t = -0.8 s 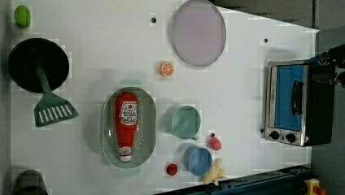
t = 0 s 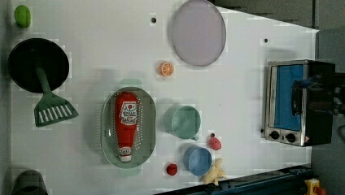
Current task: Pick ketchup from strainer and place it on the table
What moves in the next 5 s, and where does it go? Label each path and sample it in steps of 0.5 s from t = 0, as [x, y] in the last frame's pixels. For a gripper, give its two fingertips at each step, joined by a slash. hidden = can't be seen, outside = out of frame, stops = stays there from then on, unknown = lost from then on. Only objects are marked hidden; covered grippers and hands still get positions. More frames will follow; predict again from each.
red ketchup bottle: [126, 124] [126, 124] [126, 124] [126, 124] [127, 126] [129, 132] [134, 135] [172, 115] [209, 96] [247, 77] [265, 84]
green oval strainer: [128, 127] [128, 127] [128, 127] [128, 127] [128, 129] [128, 132] [128, 135] stops
robot gripper: [294, 84]/[307, 107] [206, 113]/[214, 127] [143, 127]/[147, 136] [125, 121]/[128, 129] [120, 121]/[123, 127] [120, 124]/[124, 130] [122, 126]/[128, 131] [160, 105]/[169, 112] [198, 85]/[211, 92] [236, 66]/[252, 73] [255, 74]/[271, 82]

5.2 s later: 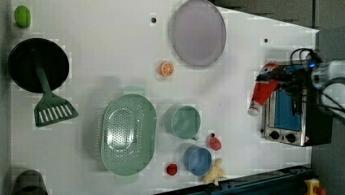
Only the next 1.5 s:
red ketchup bottle: [264, 88] [231, 99] [220, 104] [211, 108]
robot gripper: [256, 79]/[271, 88] [225, 90]/[239, 98] [244, 82]/[258, 94] [257, 77]/[272, 90]

